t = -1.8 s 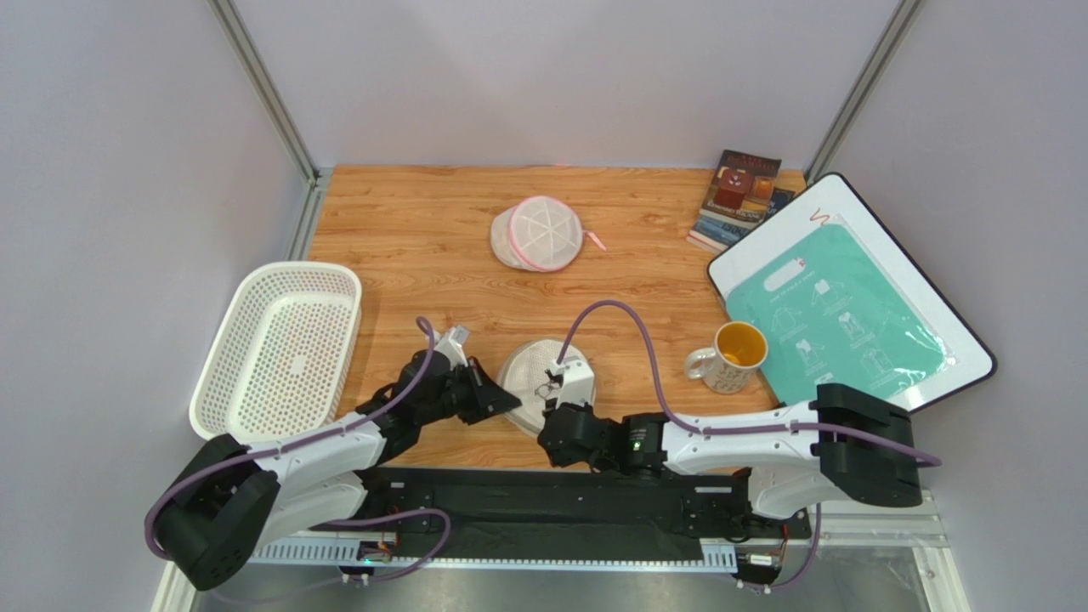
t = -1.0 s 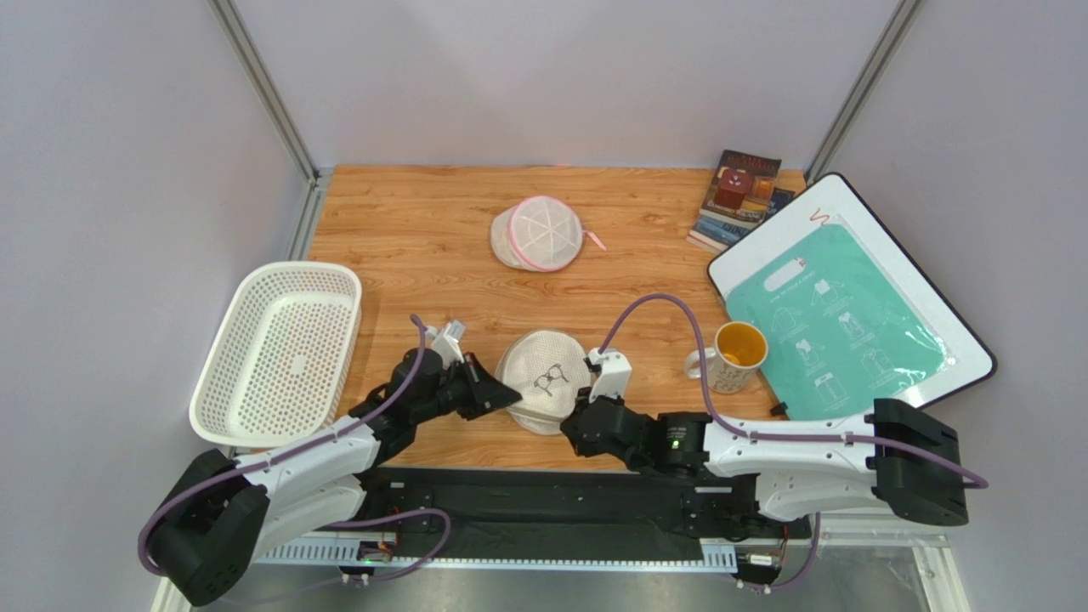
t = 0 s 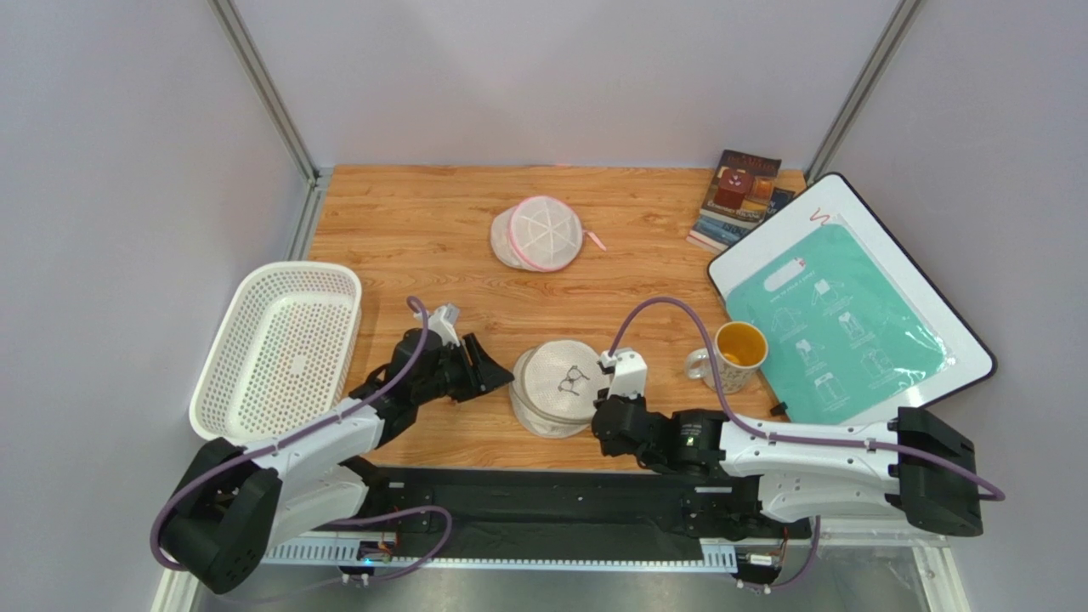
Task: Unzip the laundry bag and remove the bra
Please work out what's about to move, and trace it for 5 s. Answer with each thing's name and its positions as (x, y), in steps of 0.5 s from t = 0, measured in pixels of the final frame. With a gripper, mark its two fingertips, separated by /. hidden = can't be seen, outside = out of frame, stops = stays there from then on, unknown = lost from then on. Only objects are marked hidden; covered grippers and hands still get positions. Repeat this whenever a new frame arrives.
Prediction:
white mesh laundry bag: (556, 388) (556, 388) (556, 388) (553, 390) (551, 391) (550, 392) (549, 395) (559, 393) (578, 404) stops
robot's left gripper: (498, 380)/(512, 375) (513, 380)/(513, 380) (512, 376)/(512, 376) (508, 383)/(508, 383) (504, 386)/(504, 386) (503, 385)/(503, 385) (498, 388)/(498, 388) (495, 386)/(495, 386) (493, 389)/(493, 389) (460, 373)/(491, 368) (494, 356)/(525, 364)
robot's right gripper: (598, 425)/(598, 425) (587, 435)/(618, 425) (557, 403)/(597, 388) (511, 382)/(541, 370) (506, 385)/(527, 376) (522, 382)/(522, 382) (553, 356)/(553, 356) (628, 390)/(630, 390) (647, 406)/(684, 405) (616, 411)/(653, 409) (599, 417)/(636, 414)

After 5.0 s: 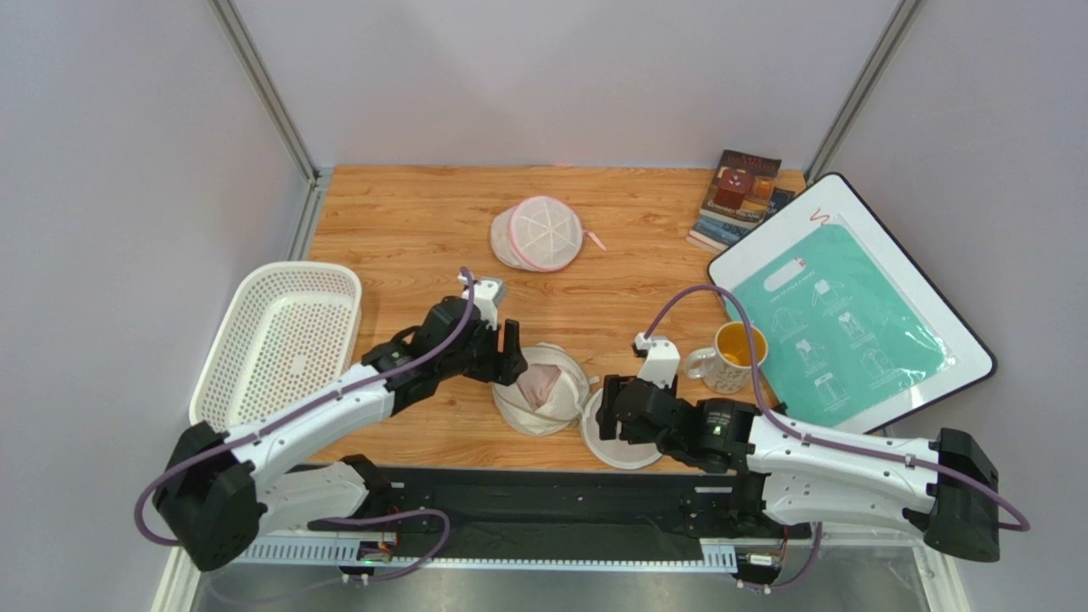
robot's left gripper: (496, 356)/(526, 365) (526, 366)/(547, 374) (523, 375)/(549, 385) (533, 381)/(539, 384) (536, 373)/(536, 373) (533, 366)/(533, 366) (546, 379)/(546, 379) stops
robot's right gripper: (598, 416)/(635, 414) (600, 424)/(637, 421) (599, 424)/(636, 422) (598, 425)/(635, 422) (601, 431)/(638, 429) (600, 437)/(637, 434) (594, 434)/(630, 431) (571, 424)/(607, 418) (548, 424)/(576, 416) (554, 433)/(558, 431) (555, 419)/(577, 413)

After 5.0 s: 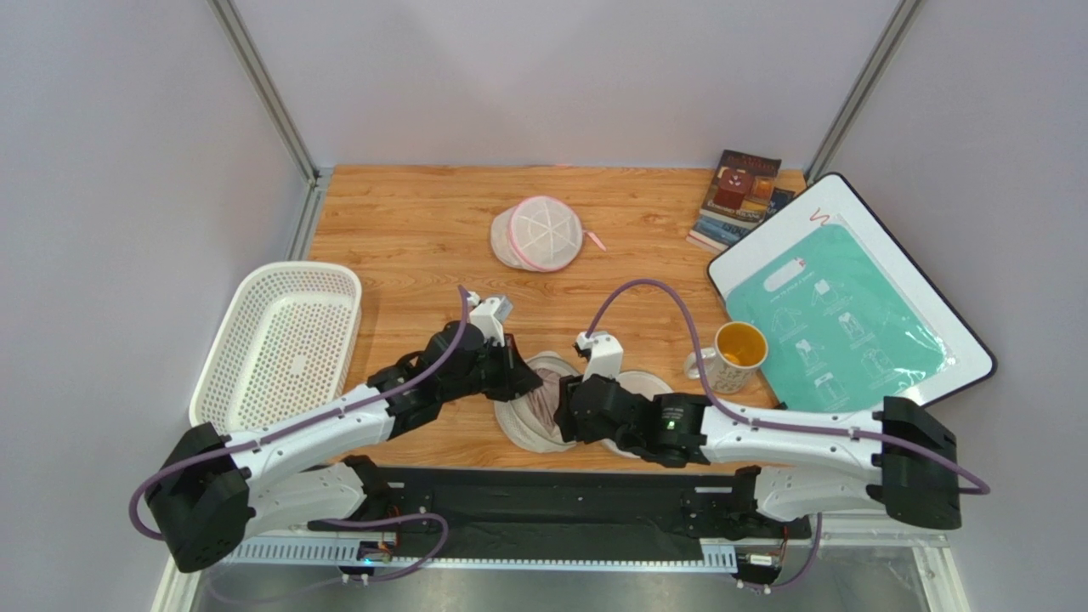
robot's left gripper: (542, 380)/(542, 380) (551, 370)/(551, 370) (542, 375)/(542, 375) (550, 381)/(550, 381) (549, 385)/(549, 385) (531, 383)/(531, 383) (528, 389)/(528, 389) (530, 390)/(530, 390) (533, 392)/(533, 392) (508, 372)/(538, 376) (488, 387)/(515, 390)
robot's right gripper: (556, 417)/(578, 411) (548, 430)/(575, 419) (519, 432)/(549, 413) (517, 450)/(540, 430) (521, 450)/(525, 446) (521, 455)/(546, 429) (544, 408)/(580, 386) (525, 415)/(559, 392) (524, 411)/(542, 396) (540, 402)/(541, 402) (544, 401)/(544, 401)

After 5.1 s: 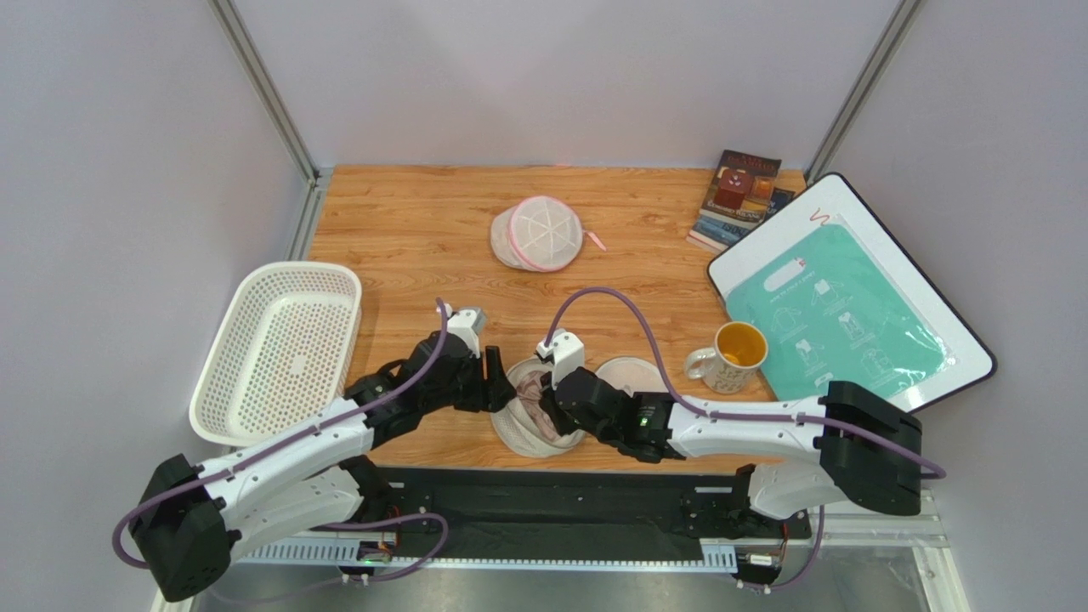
pink satin bra: (539, 405) (538, 400) (552, 386) (542, 378) (538, 351) (537, 292) (517, 281) (508, 289) (508, 300) (475, 299) (384, 270)
robot's left gripper: (490, 388)/(515, 391) (502, 396)/(502, 396) (501, 400)/(501, 400) (514, 400)/(514, 400) (509, 400)/(517, 401) (490, 362)/(530, 375) (486, 306)/(525, 329) (460, 281)/(505, 309) (502, 300)/(502, 300) (460, 269)/(460, 269) (352, 218)/(352, 218)
robot's right gripper: (544, 401)/(544, 401) (550, 398)/(551, 397) (576, 379)/(577, 379) (552, 367)/(552, 367) (542, 317)/(543, 317) (565, 274)/(566, 274) (538, 262)/(539, 262) (526, 273)/(527, 273) (523, 285)/(524, 284) (542, 320)/(587, 300) (575, 327)/(623, 310)

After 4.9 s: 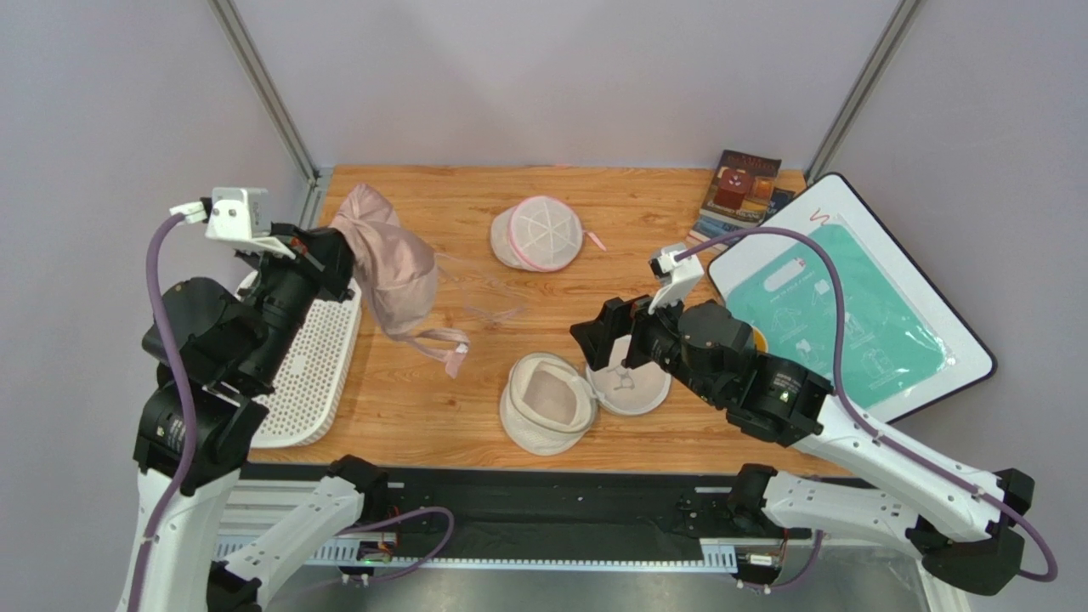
white mesh laundry bag: (583, 394) (583, 394) (583, 394) (583, 394) (583, 394) (583, 394) (583, 394) (578, 391) (574, 394) (572, 389) (557, 391)
pink satin bra: (398, 272) (291, 269) (283, 315) (299, 343) stops
robot's left gripper: (360, 219)/(360, 219) (244, 226)/(244, 226) (244, 275)/(244, 275) (218, 301)/(260, 263) (310, 273)/(358, 256) (431, 328)/(473, 334) (431, 346)/(472, 353) (464, 388)/(499, 392) (480, 396)/(504, 398) (493, 401)/(504, 401) (503, 401)/(503, 401)
robot's right gripper: (574, 327)/(622, 310) (588, 335)/(636, 318) (601, 348)/(650, 331) (610, 360)/(658, 345) (621, 369)/(670, 359) (635, 396)/(679, 399) (632, 396)/(664, 401) (640, 389)/(654, 392) (654, 387)/(654, 387) (647, 370)/(647, 370) (624, 370)/(624, 370)

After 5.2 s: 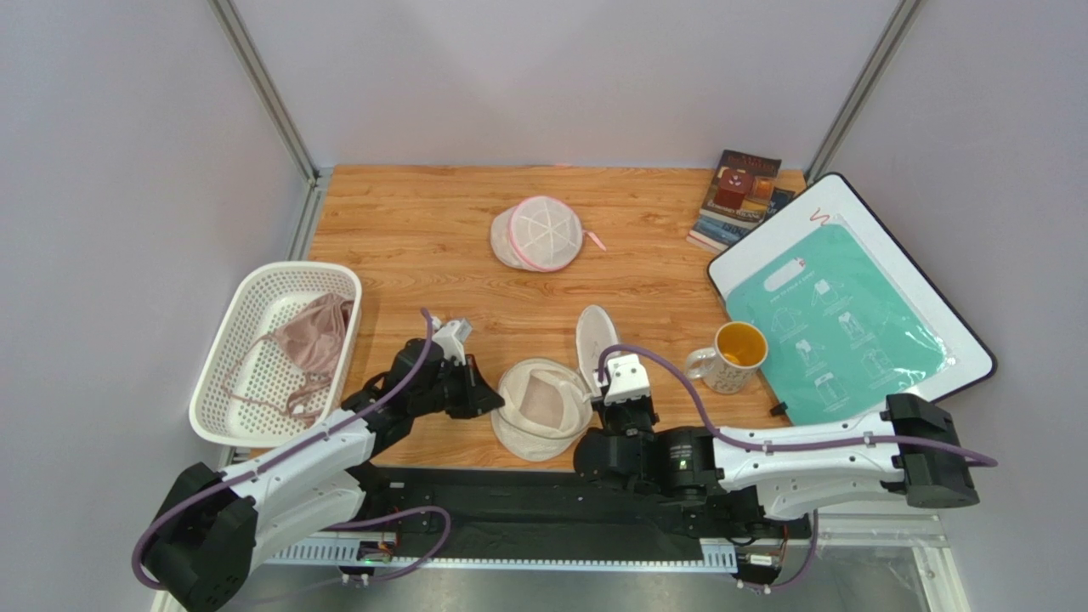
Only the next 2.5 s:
white mesh laundry bag: (554, 393) (547, 403) (542, 410) stops
robot's left gripper: (503, 401)/(503, 401) (504, 399)/(504, 399) (502, 398)/(502, 398) (502, 397)/(502, 397) (501, 396)/(501, 396) (479, 387)/(510, 389)
robot's right gripper: (617, 373)/(617, 373) (570, 403)/(570, 403) (517, 467)/(566, 435) (543, 407)/(604, 392) (562, 319)/(624, 317) (612, 279)/(677, 286)

